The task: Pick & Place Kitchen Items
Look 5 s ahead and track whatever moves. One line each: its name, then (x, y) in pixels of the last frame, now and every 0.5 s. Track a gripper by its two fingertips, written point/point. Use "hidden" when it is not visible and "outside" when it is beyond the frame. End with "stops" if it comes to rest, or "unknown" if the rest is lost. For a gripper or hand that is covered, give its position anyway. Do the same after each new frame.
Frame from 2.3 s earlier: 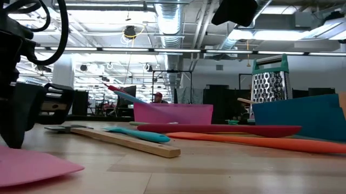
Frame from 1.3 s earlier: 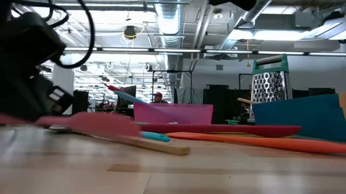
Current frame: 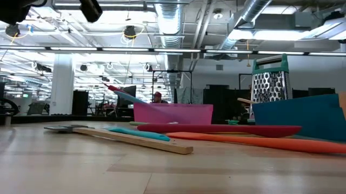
pink silicone spatula: hidden hidden hidden hidden hidden hidden hidden (295, 39) (324, 78) hidden hidden
robot's right gripper: outside outside outside outside outside outside outside (285, 35)/(286, 35) (287, 77)/(287, 77) (292, 98)/(293, 98) (277, 85)/(286, 87)

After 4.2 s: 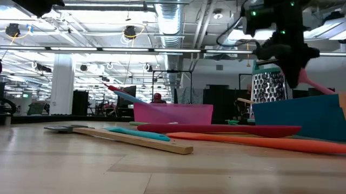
orange silicone spatula: (262, 142) (262, 142) (262, 142) (262, 142) (262, 142) (262, 142) (262, 142) (262, 142) (261, 136) (252, 108) (221, 5)
robot's left gripper: outside outside outside (110, 55)/(95, 45) (107, 68)/(95, 56) outside outside outside outside outside outside
robot's right gripper: (292, 88)/(293, 88) (290, 99)/(293, 98) (265, 63)/(275, 69) (262, 53)/(273, 61) (231, 54)/(242, 67) (244, 83)/(248, 90) (256, 133)/(263, 130) (265, 157)/(270, 148) (269, 149)/(269, 148) (253, 116)/(254, 116) (221, 10)/(222, 15)

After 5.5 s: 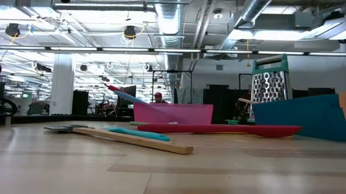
orange silicone spatula: hidden hidden hidden hidden hidden hidden (249, 15) (270, 32) (300, 54) (320, 80) hidden
robot's right gripper: outside outside outside outside outside outside (253, 17)/(255, 19) (277, 36)/(279, 37) (297, 49)/(299, 49) (328, 93)/(330, 93) (324, 101)/(330, 100)

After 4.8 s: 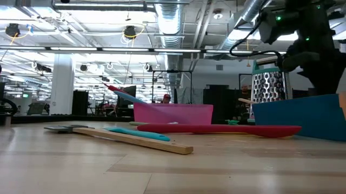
pale green utensil: (168, 125) (168, 125) (168, 125) (168, 125) (168, 125) (168, 125) (169, 125) (171, 125) (170, 112) (169, 79) (187, 9)
robot's left gripper: outside outside (107, 24)/(97, 2) outside outside outside outside stops
robot's right gripper: (326, 101)/(329, 100) (318, 95)/(329, 95) (270, 53)/(281, 62) (216, 55)/(223, 66) (171, 72)/(181, 83) (161, 107)/(170, 109) (171, 130)/(176, 128) (175, 132)/(176, 132) (175, 124)/(176, 124) (163, 77)/(164, 78) (164, 2)/(165, 5)

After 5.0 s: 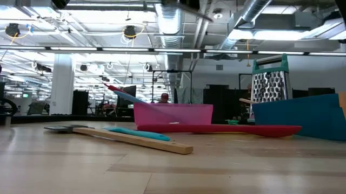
pale green utensil: (187, 9) hidden hidden hidden hidden hidden hidden hidden hidden (281, 2) (311, 17)
robot's right gripper: (164, 2)/(165, 5) outside outside outside outside outside outside outside outside outside (338, 5)/(343, 7)

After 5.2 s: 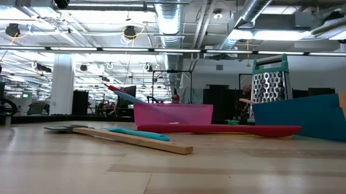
robot's left gripper: outside outside outside outside outside outside outside outside (114, 10)/outside (124, 66)/(127, 54) (114, 64)/(118, 49)
robot's right gripper: outside outside outside outside outside outside outside outside outside outside/(308, 21) outside/(241, 11)

